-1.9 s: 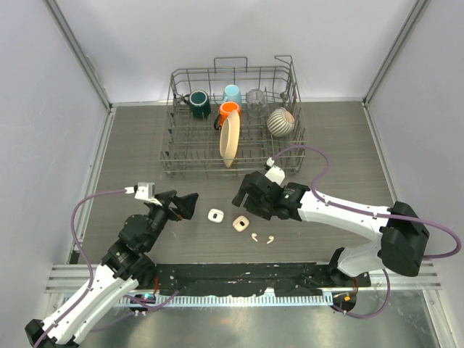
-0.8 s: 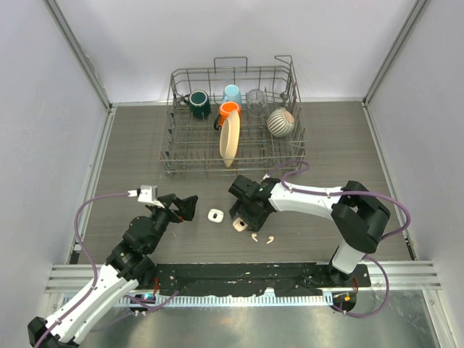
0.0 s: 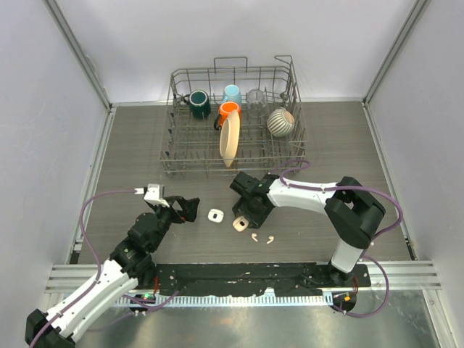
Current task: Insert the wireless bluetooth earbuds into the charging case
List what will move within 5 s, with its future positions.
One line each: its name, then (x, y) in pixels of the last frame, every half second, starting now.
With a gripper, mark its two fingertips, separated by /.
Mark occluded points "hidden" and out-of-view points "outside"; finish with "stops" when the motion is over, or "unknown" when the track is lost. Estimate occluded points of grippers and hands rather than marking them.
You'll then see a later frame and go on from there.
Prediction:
beige charging case: (241, 223) (241, 223) (240, 223) (241, 224) (241, 204) (241, 190) (238, 187) (232, 188) (230, 190) (225, 192) (215, 198)
robot's left gripper: (176, 196)/(197, 197) (175, 196)/(197, 197) (175, 196)/(197, 197) (175, 196)/(197, 197) (179, 191)/(198, 193) (209, 190)/(223, 196) (225, 187)/(235, 196) (228, 187)/(235, 193) (232, 190)/(233, 191) (226, 192)/(229, 195) (208, 197)/(211, 201)
robot's right gripper: (238, 216)/(251, 226) (238, 215)/(250, 225) (238, 218)/(248, 226) (238, 218)/(247, 226) (238, 196)/(246, 205) (243, 180)/(249, 190) (239, 177)/(243, 188) (232, 182)/(237, 192) (230, 184)/(235, 194) (227, 182)/(237, 193) (219, 191)/(227, 200)

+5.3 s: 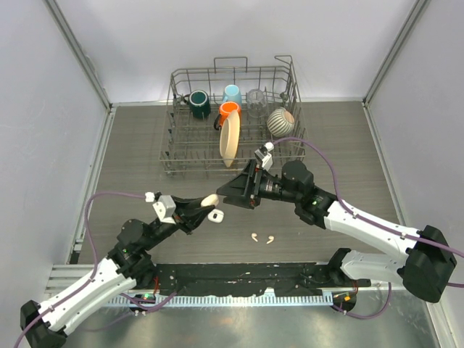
robot's right gripper: (218, 192)/(224, 199) (215, 197)/(223, 205) (212, 200)/(219, 207) (212, 201)/(218, 208) (212, 201)/(217, 207) (213, 201)/(217, 206) (211, 198)/(214, 204) (212, 197)/(213, 204) (212, 197)/(213, 204) (212, 197)/(214, 204) (214, 198)/(217, 203)

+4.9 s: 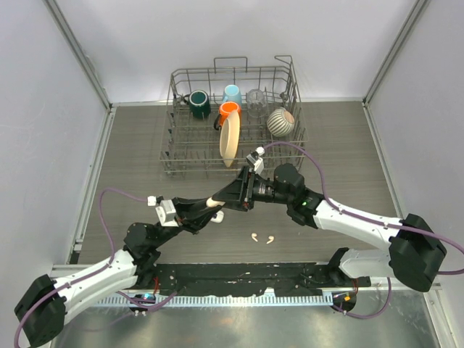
robot's right gripper: (214, 198)/(217, 203) (214, 198)/(218, 203) (217, 196)/(223, 198) (218, 198)/(226, 197) (219, 201)/(227, 201) (217, 202)/(226, 201) (216, 202)/(225, 201) (214, 197)/(222, 197) (213, 194)/(221, 194) (217, 200)/(224, 200) (213, 199)/(219, 202)

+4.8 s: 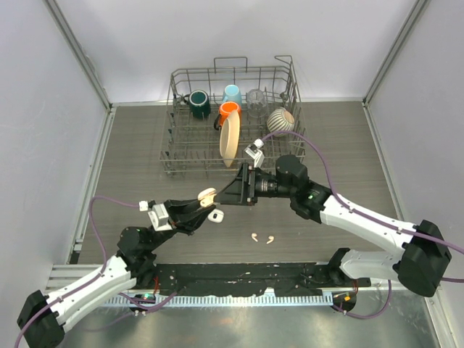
beige charging case: (207, 197) (210, 198) (210, 198) (209, 197) (208, 196) (208, 196) (208, 196) (205, 196) (198, 195) stops
robot's left gripper: (211, 199)/(214, 204) (214, 199)/(217, 205) (214, 199)/(217, 205) (213, 198)/(217, 204) (211, 195)/(216, 205) (213, 197)/(217, 204) (213, 197)/(217, 203) (207, 196)/(211, 202) (202, 196)/(206, 202) stops
robot's right gripper: (214, 199)/(221, 201) (213, 202)/(218, 205) (213, 202)/(216, 205) (212, 201)/(215, 204) (212, 200)/(214, 203) (212, 201)/(214, 203) (212, 200)/(214, 204) (231, 191)/(240, 192) (262, 197)/(284, 204) (271, 214)/(290, 225) (271, 224)/(286, 234)

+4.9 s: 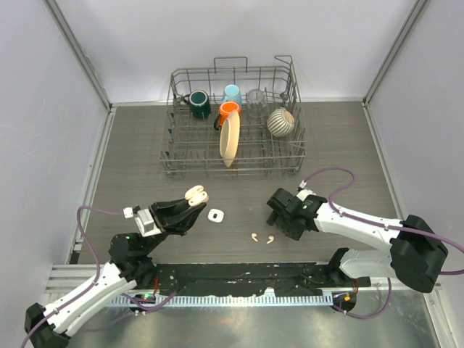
beige earbud: (270, 239) (270, 239) (270, 239) (270, 238) (270, 234) (269, 229) (268, 225) stops
robot's right gripper: (272, 224)/(287, 234) (269, 230)/(280, 237) (269, 232)/(278, 238) (268, 234)/(276, 239) (267, 236)/(273, 239) (268, 233)/(272, 235) (269, 221)/(273, 220) (266, 220)/(277, 218) (266, 217)/(277, 220) stops

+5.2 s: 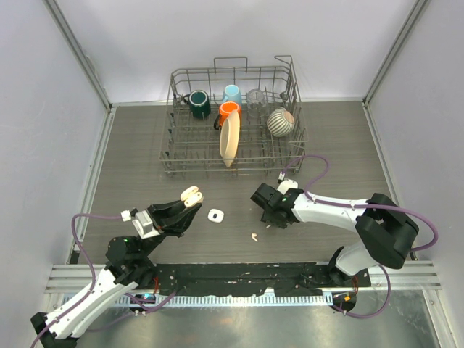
beige earbud: (270, 225) (270, 225) (269, 224) (258, 209) (240, 191) (228, 183) (208, 188) (197, 194) stops
robot's right gripper: (268, 220)/(276, 222) (269, 220)/(274, 222) (268, 219)/(273, 221) (262, 198)/(267, 198) (240, 191)/(245, 189) (225, 182)/(230, 180) (205, 189)/(210, 185) (194, 194)/(199, 190) (194, 192)/(199, 188) stops

